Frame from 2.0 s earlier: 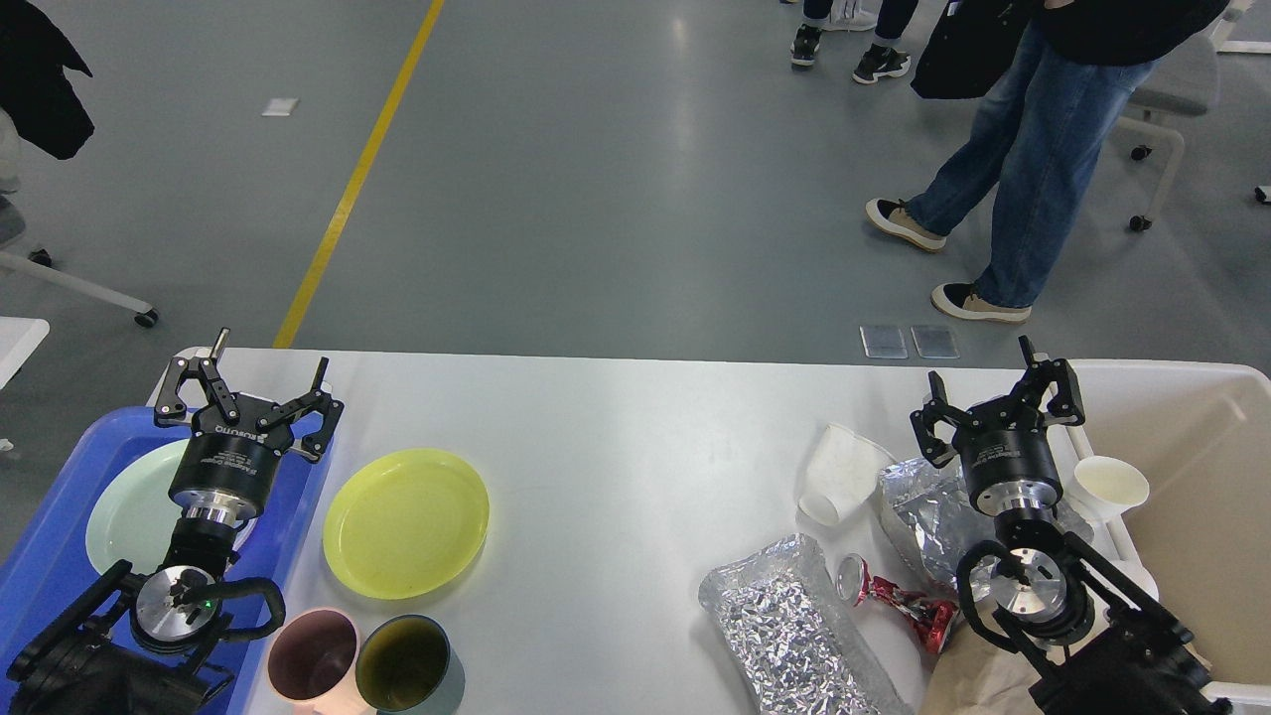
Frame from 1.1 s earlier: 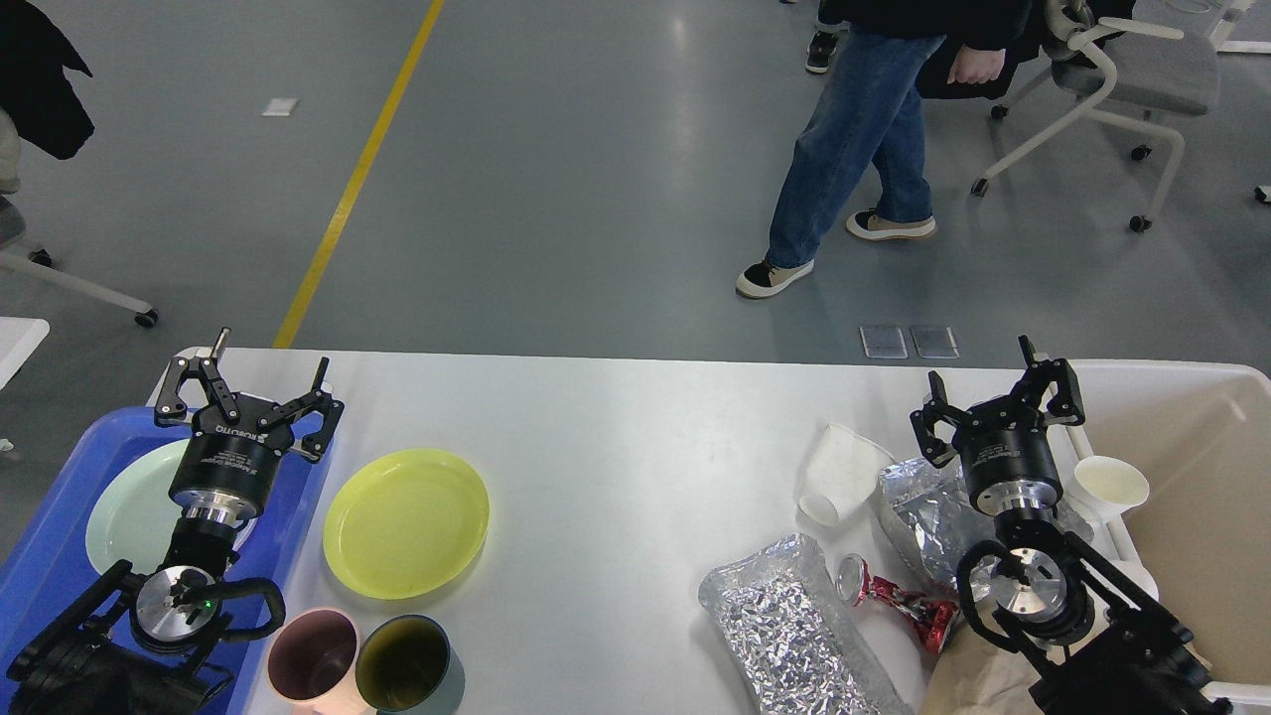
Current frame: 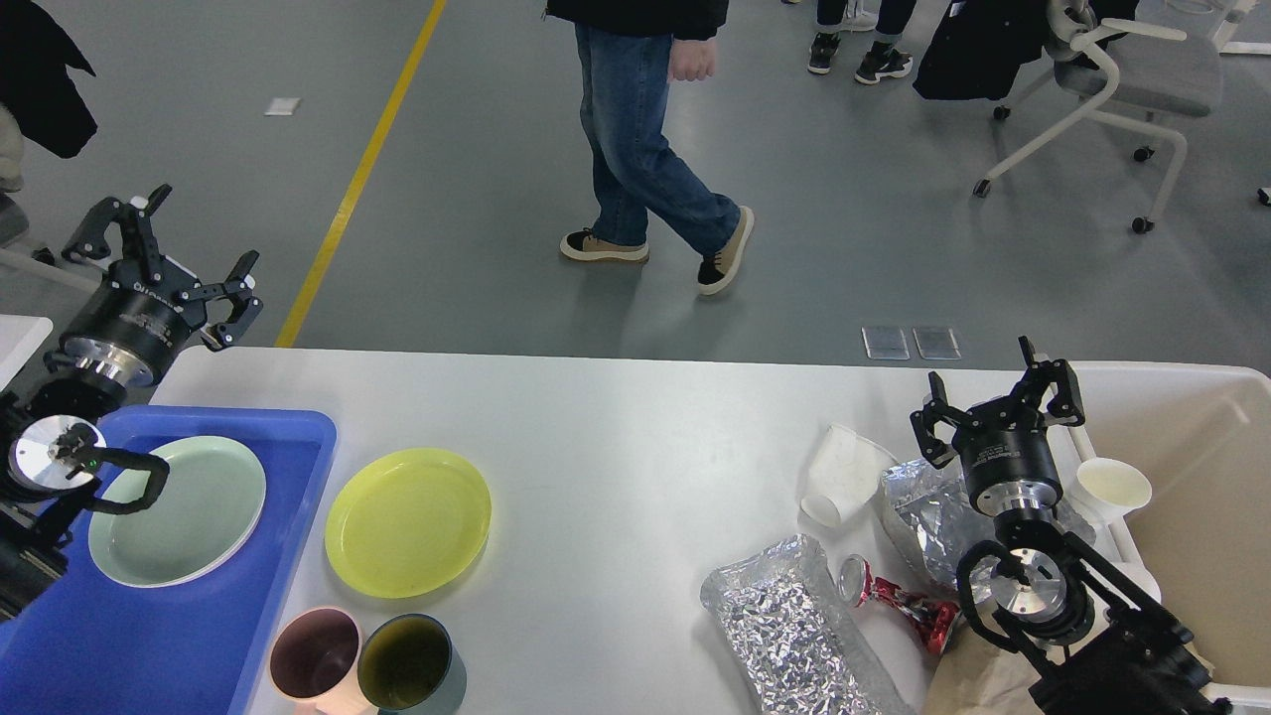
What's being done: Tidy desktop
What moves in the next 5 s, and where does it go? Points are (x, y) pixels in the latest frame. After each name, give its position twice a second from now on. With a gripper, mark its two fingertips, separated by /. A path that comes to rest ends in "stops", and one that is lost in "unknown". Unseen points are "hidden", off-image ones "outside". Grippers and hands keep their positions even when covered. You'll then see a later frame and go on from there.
robot's left gripper: (173, 206)/(252, 265) (320, 17)/(329, 108) outside/(419, 45) (505, 227)/(424, 239) (569, 231)/(481, 231) (619, 264)/(528, 259) (500, 491)/(406, 476) (351, 599)/(252, 582) (274, 658)/(176, 644) (257, 681)/(165, 667) (279, 665)/(187, 670)

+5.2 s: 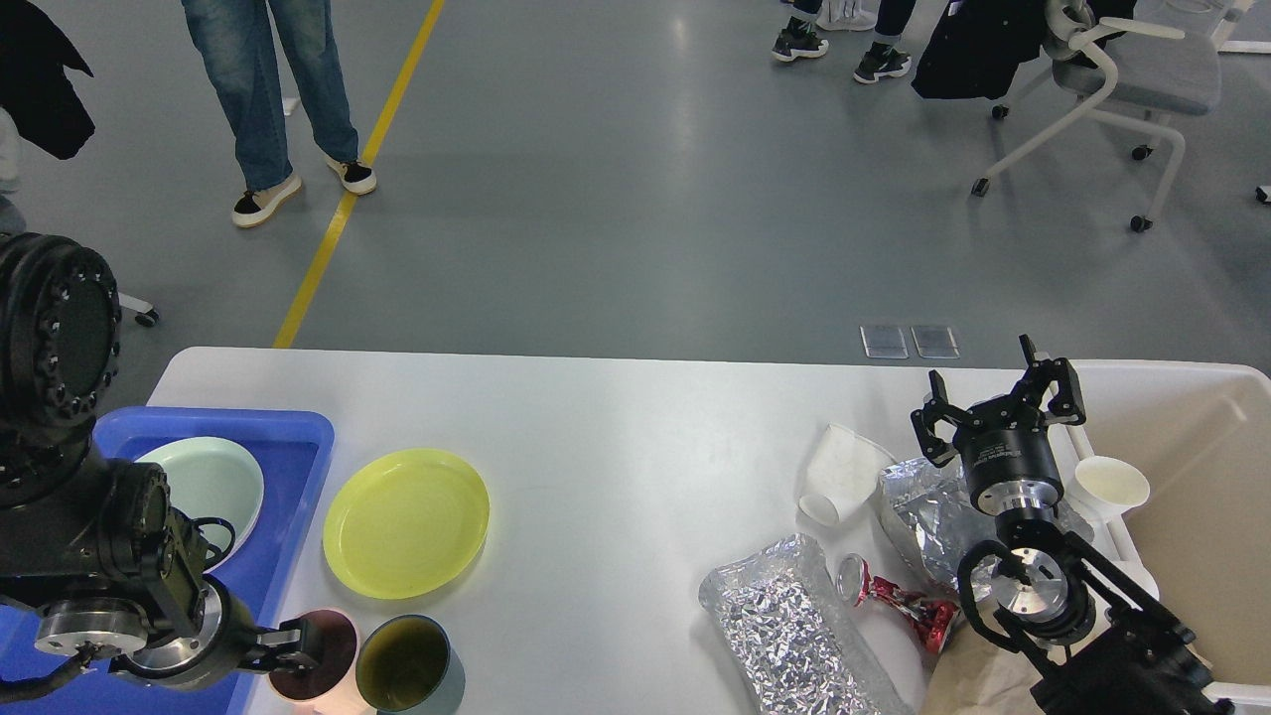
pink mug: (318, 665) (318, 665) (306, 669) (257, 633) (195, 579) (133, 525) (55, 416) (0, 502) (2, 590) (15, 642) (23, 654)
robot's left gripper: (291, 665)/(201, 673) (299, 670)/(243, 681) (263, 681)/(254, 683) (257, 689)/(257, 689) (220, 692)/(220, 692) (45, 478)/(45, 478) outside outside outside outside outside

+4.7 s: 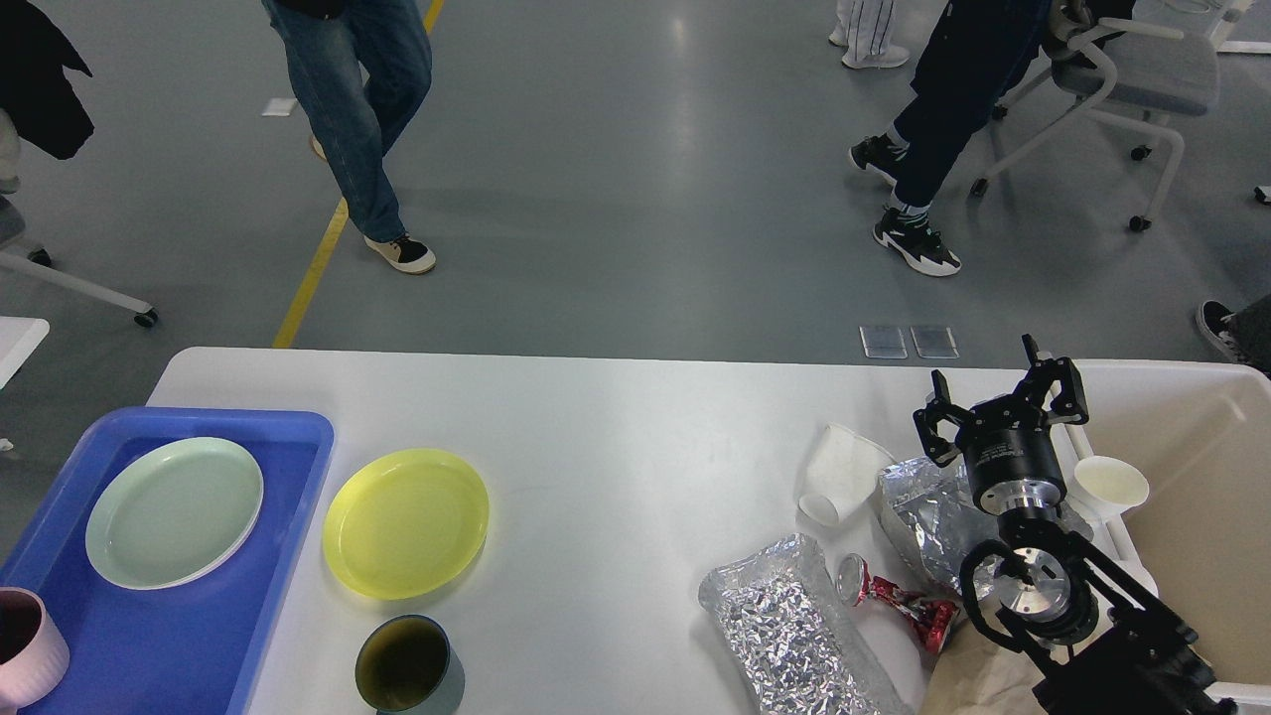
robot's left gripper: outside outside outside (112, 246)/(11, 292) (344, 265)/(255, 289) (342, 313)/(248, 323) (345, 278)/(249, 287) (346, 305)/(251, 314) (372, 414)/(278, 415) (366, 556)/(272, 550) (380, 648)/(291, 632)

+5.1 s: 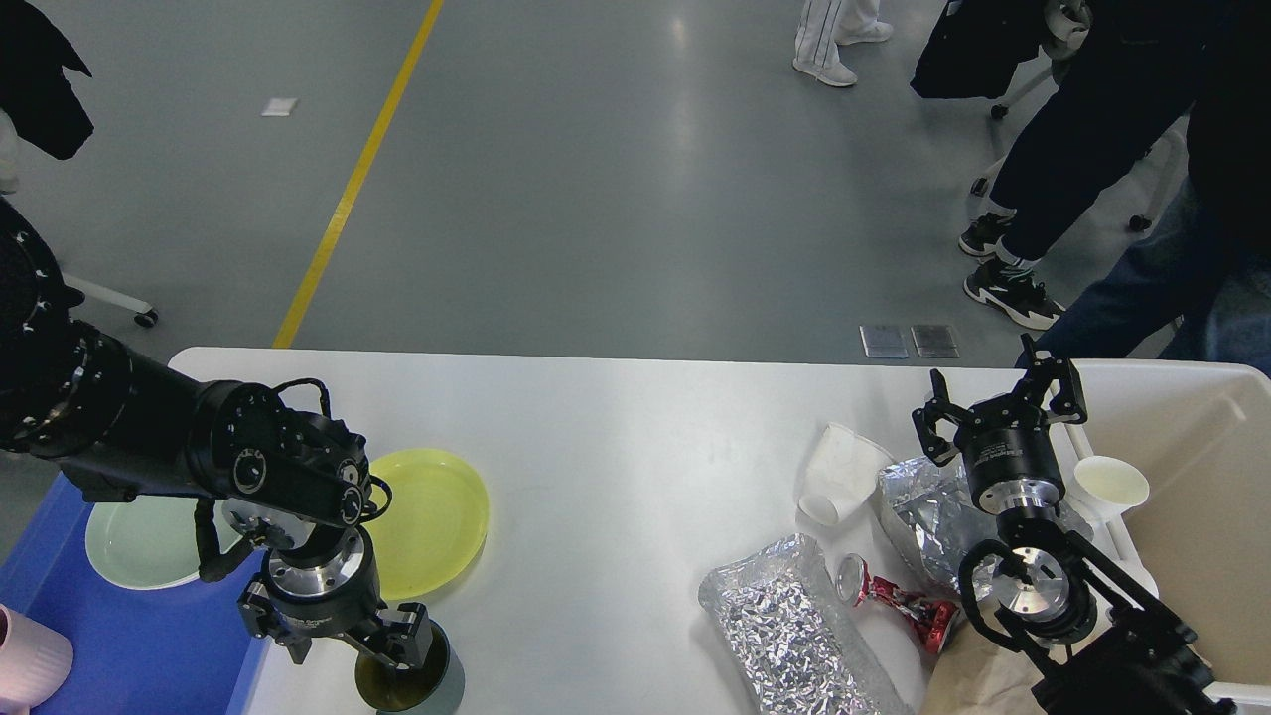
dark teal mug: (409, 669) (409, 669) (409, 669) (396, 630) (377, 575) (351, 527) (284, 524) (192, 584) (126, 652) (140, 657) (137, 659)
robot's left gripper: (386, 663)/(298, 646) (409, 679)/(330, 664) (394, 690)/(353, 682) (359, 681)/(359, 681) (362, 649)/(362, 649) (315, 507)/(315, 507) (259, 503)/(259, 503) (139, 582)/(139, 582) (53, 658)/(53, 658) (85, 655)/(64, 658) (140, 657)/(43, 672)

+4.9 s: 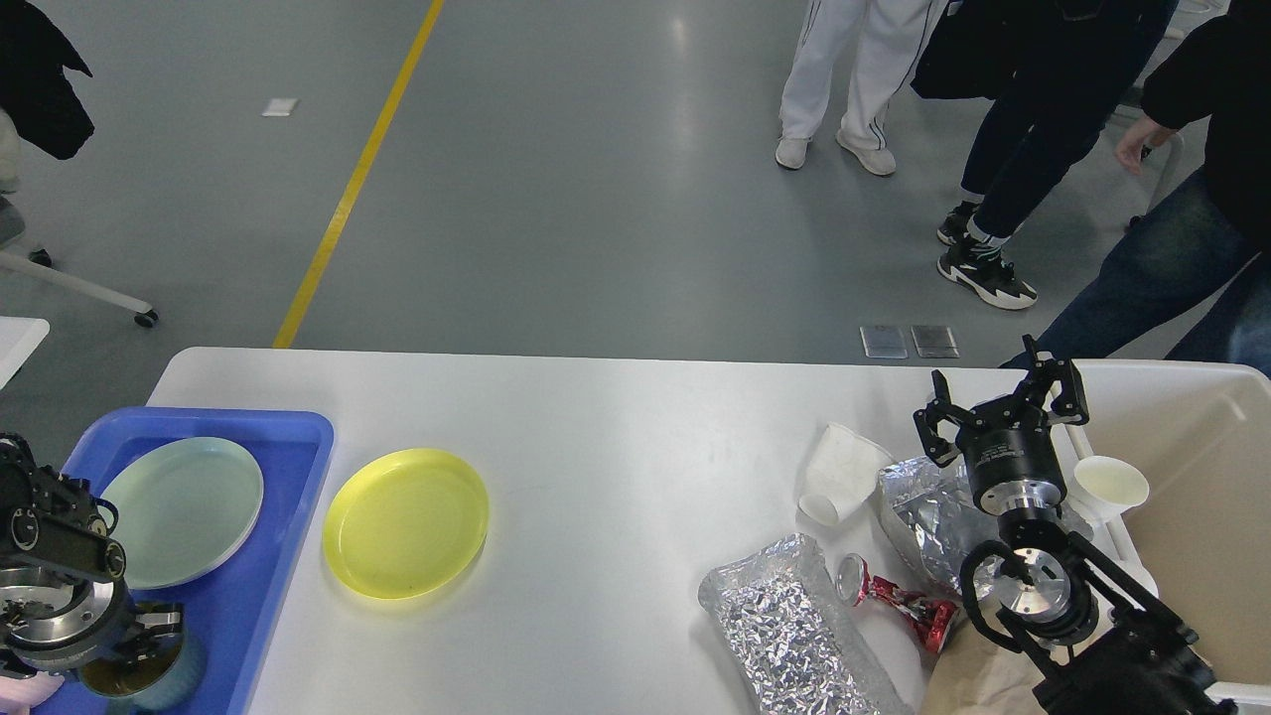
robot's left gripper: (135, 658)/(54, 670) (126, 643)/(11, 664) (198, 453)/(80, 458) (308, 405)/(198, 407) (357, 535)/(274, 566) (371, 546)/(305, 592) (345, 544)/(291, 587) (359, 562)/(331, 583) (357, 577)/(337, 593) (352, 592)/(348, 595) (341, 596)/(341, 596)

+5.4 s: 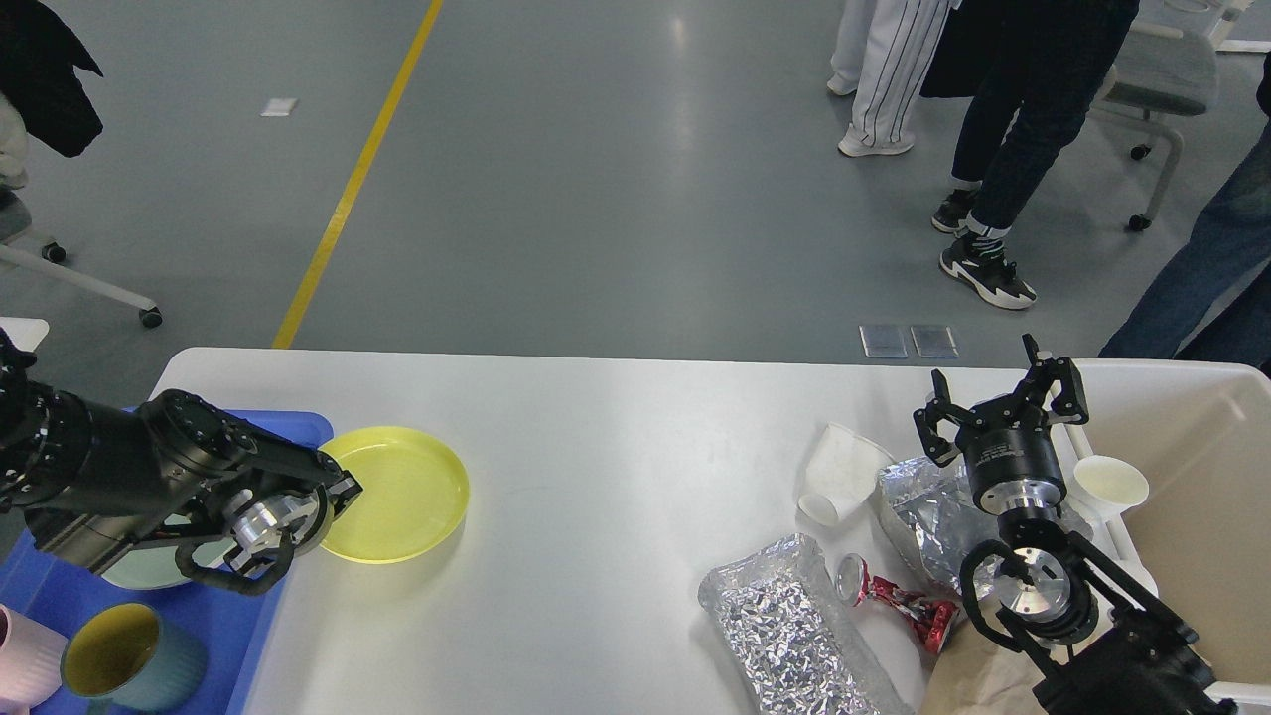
yellow plate: (387, 495) (359, 416) (353, 354) (252, 360) (154, 440) (154, 473) (169, 503) stops
robot's left gripper: (308, 543)/(308, 543) (259, 463)/(259, 463) (230, 304)/(230, 304) (130, 348)/(130, 348) (23, 477)/(23, 477) (61, 524)/(60, 525) (71, 515)/(29, 546) (121, 500)/(38, 564) (173, 503)/(93, 565) (264, 421)/(208, 489) (233, 305)/(273, 374)

